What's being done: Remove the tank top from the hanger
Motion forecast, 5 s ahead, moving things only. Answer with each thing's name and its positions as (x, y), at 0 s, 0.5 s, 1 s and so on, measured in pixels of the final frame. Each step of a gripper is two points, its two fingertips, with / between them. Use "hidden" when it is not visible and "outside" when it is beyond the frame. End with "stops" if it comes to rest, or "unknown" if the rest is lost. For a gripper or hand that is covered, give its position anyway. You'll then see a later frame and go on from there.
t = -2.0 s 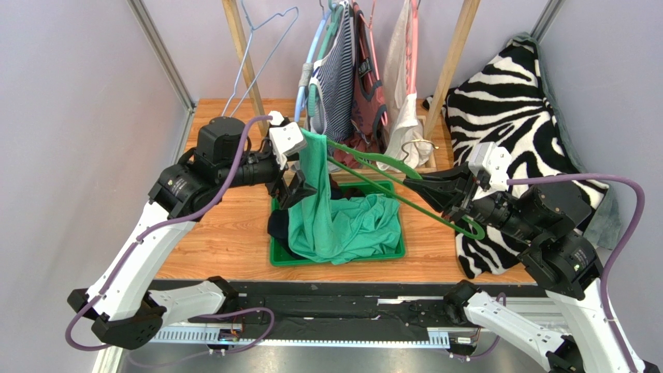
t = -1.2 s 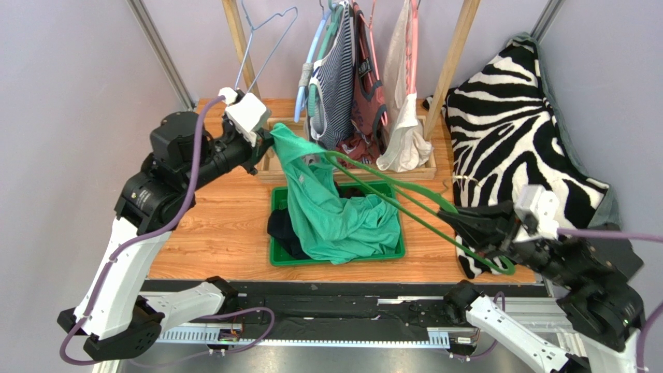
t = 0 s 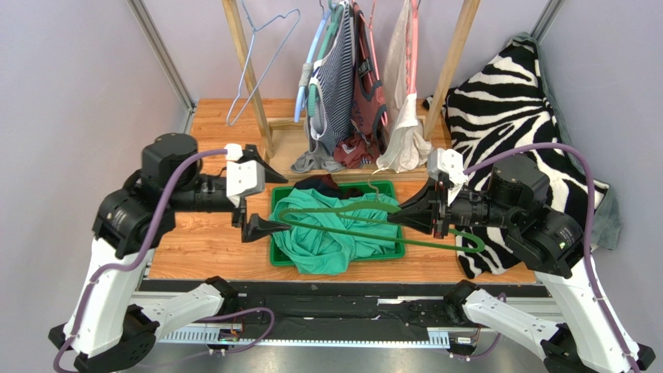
green hanger: (376, 224) (371, 226) (363, 216) (307, 154) (209, 75) (255, 79) (279, 67) (280, 53) stops
robot's left gripper: (289, 181)/(292, 225) (295, 209)/(292, 243) (293, 222)/(293, 222) (236, 204)/(236, 204) (184, 153)/(184, 153) (230, 139)/(230, 139) (261, 95)/(261, 95) (258, 81)/(258, 81) (247, 91)/(265, 96) (219, 94)/(255, 107) (203, 101)/(243, 118)
robot's right gripper: (387, 217)/(387, 217) (380, 218)/(380, 218) (374, 211)/(374, 211) (396, 179)/(412, 153) (401, 150)/(423, 131) (392, 146)/(414, 129) (380, 144)/(402, 129) (375, 151)/(397, 136) (347, 112)/(368, 101) (281, 75)/(306, 72) (299, 83)/(332, 86)

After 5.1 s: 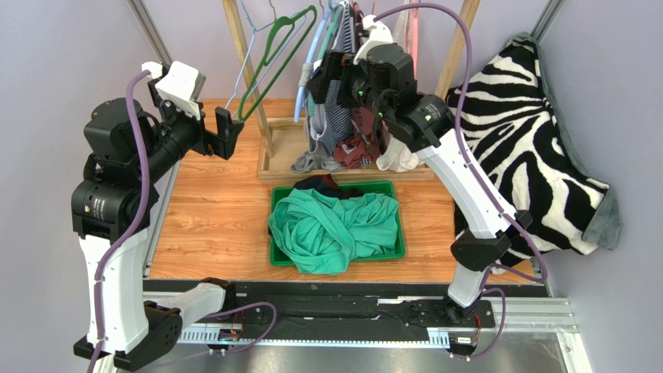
green hanger: (277, 56) (278, 58) (277, 55) (278, 59) (285, 60) (280, 60) (279, 58) (279, 60) (279, 56) (272, 58) (294, 75)
gray tank top: (314, 112) (315, 112) (317, 112) (322, 110) (325, 100) (325, 102) (325, 105) (328, 102) (325, 101) (320, 96) (324, 102)
light blue plastic hanger: (309, 64) (311, 62) (317, 60) (331, 52) (334, 44) (335, 49) (332, 55) (336, 49) (331, 45) (323, 40) (337, 61)
striped top on teal hanger: (333, 81) (333, 81) (336, 81) (342, 83) stops
robot's left gripper: (202, 104)/(241, 121) (193, 113)/(234, 131) (188, 116)/(230, 134) (186, 119)/(228, 137) (186, 119)/(229, 137) (189, 121)/(231, 140) (189, 126)/(231, 145) (191, 126)/(232, 146) stops
robot's right gripper: (311, 81)/(344, 86) (269, 81)/(303, 75) (256, 103)/(287, 104) (312, 85)/(343, 92) (332, 91)/(360, 95) (314, 54)/(338, 52) (315, 60)/(341, 61) (328, 74)/(351, 75) (339, 77)/(342, 77) (331, 63)/(334, 62) (348, 87)/(351, 87)

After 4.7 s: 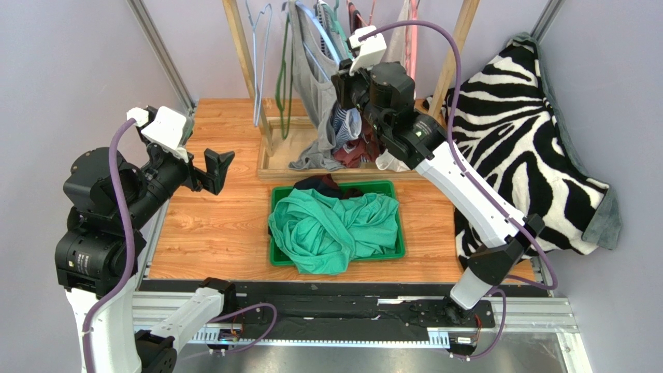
green hanger: (284, 70) (303, 79) (304, 81) (318, 93) (310, 93) (301, 95) (298, 89) (301, 104) (295, 77) (286, 61) (278, 60)
gray tank top: (317, 97) (331, 106) (338, 114) (358, 124) (354, 121) (352, 122) (350, 124) (351, 131) (356, 117) (356, 108) (357, 111)
light blue plastic hanger: (325, 54) (349, 68) (354, 87) (378, 95) (375, 91) (367, 91) (365, 93) (371, 101) (384, 77) (389, 61) (394, 62)
robot's left gripper: (193, 130)/(233, 150) (195, 130)/(235, 151) (215, 136)/(250, 158) (250, 159)/(274, 184) (273, 176)/(288, 206) (274, 161)/(291, 190) (282, 165)/(284, 167) (268, 143)/(269, 144) (254, 167)/(276, 194) (261, 155)/(286, 177) (278, 135)/(298, 163)
robot's right gripper: (336, 76)/(339, 76) (359, 98)/(362, 97) (372, 122)/(375, 121) (407, 137)/(410, 136) (411, 136)/(413, 135) (403, 136)/(405, 135) (401, 138)/(403, 137) (400, 142)/(403, 141) (409, 130)/(411, 128) (429, 122)/(429, 120) (445, 114)/(445, 113)

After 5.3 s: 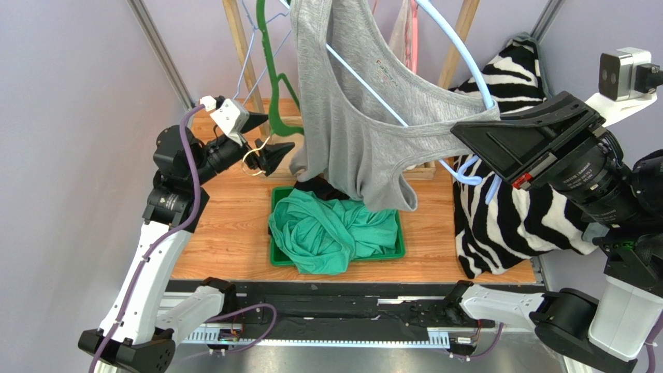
green hanger: (278, 60) (277, 70) (271, 61) (259, 66) (253, 68) (249, 67) (246, 70) (252, 90) (260, 104) (260, 104) (248, 93)
gray tank top: (363, 116) (354, 116) (353, 115) (351, 120) (348, 121) (349, 120) (352, 122) (357, 137) (359, 151) (355, 163) (343, 176)
light blue plastic hanger: (406, 68) (399, 66) (402, 66) (398, 71) (400, 70) (402, 70) (405, 72) (392, 84) (386, 94) (379, 107) (356, 126)
robot's left gripper: (267, 116)/(292, 142) (285, 135)/(296, 166) (280, 133)/(288, 172) (269, 116)/(286, 149) (245, 107)/(271, 140) (249, 113)/(251, 115) (241, 114)/(241, 114) (238, 132)/(238, 132) (236, 152)/(236, 152) (243, 147)/(243, 147) (223, 137)/(223, 137)
robot's right gripper: (457, 121)/(455, 120) (453, 119)/(452, 117) (458, 118)/(457, 116) (459, 124)/(457, 123) (462, 122)/(460, 120) (463, 124)/(461, 123) (460, 126)/(459, 124) (450, 127)/(451, 126) (440, 133)/(443, 133) (427, 150)/(429, 149) (415, 161)/(416, 161)

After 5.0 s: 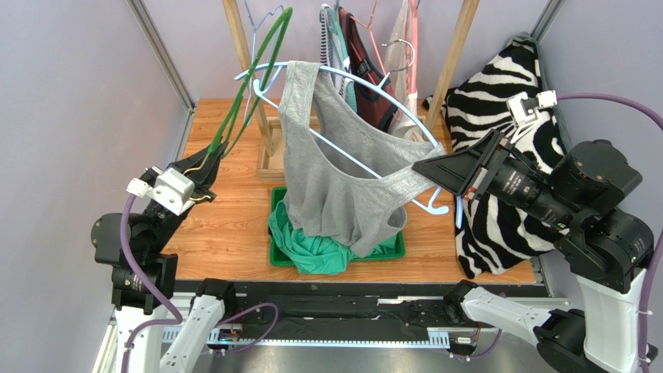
green hanger: (249, 93) (238, 87) (237, 77) (252, 89) (264, 159) (270, 169) (263, 159) (273, 160) (282, 166) (290, 188) (295, 222)
gray tank top: (343, 176) (338, 168) (338, 168) (360, 175) (387, 183) (368, 185) (359, 181) (349, 196) (343, 205) stops
light blue plastic hanger: (356, 126) (350, 114) (350, 114) (399, 111) (432, 121) (398, 132) (377, 128) (363, 141) (350, 159) (343, 178) (343, 178)
robot's left gripper: (223, 137)/(223, 137) (212, 129)/(212, 129) (209, 116)/(209, 116) (216, 136)/(216, 136) (236, 190)/(236, 190) (245, 186)/(245, 186) (238, 179)/(238, 179) (234, 197)/(234, 197) (249, 180)/(249, 180) (276, 206)/(276, 206) (289, 225)/(289, 225)
robot's right gripper: (415, 160)/(415, 161) (416, 145)/(416, 146) (414, 153)/(414, 154) (449, 135)/(451, 136) (471, 149)/(474, 150) (438, 166)/(441, 166) (414, 185)/(417, 184) (400, 197)/(403, 196) (393, 213)/(423, 200) (352, 206)/(375, 167) (333, 224)/(346, 183)

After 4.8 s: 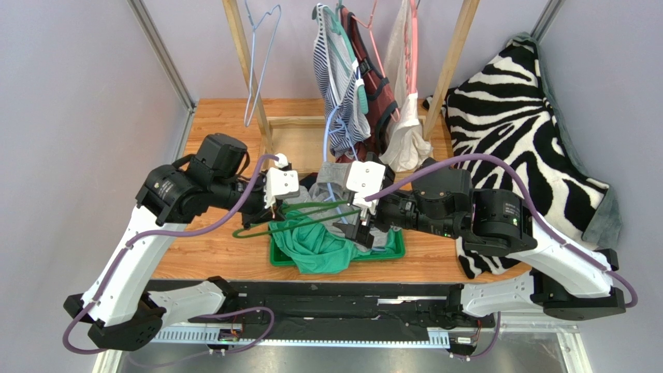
green hanger: (294, 219) (298, 229) (323, 228) (327, 216) (346, 226) (352, 229) (338, 208) (321, 192) (300, 200) (312, 214) (335, 211)
robot's left gripper: (286, 218)/(286, 218) (293, 231)/(293, 231) (291, 227)/(291, 231) (262, 201)/(262, 250) (261, 203)/(264, 248) (278, 230)/(278, 230) (273, 224)/(273, 224) (265, 209)/(265, 209) (265, 215)/(265, 215) (271, 227)/(271, 227) (270, 227)/(270, 227)
robot's right gripper: (333, 223)/(348, 182) (320, 233)/(326, 200) (316, 224)/(316, 224) (326, 208)/(326, 208) (354, 221)/(354, 221) (356, 225)/(356, 225) (349, 198)/(367, 161) (328, 206)/(345, 165) (313, 182)/(329, 158) (334, 181)/(334, 181) (349, 176)/(373, 136)

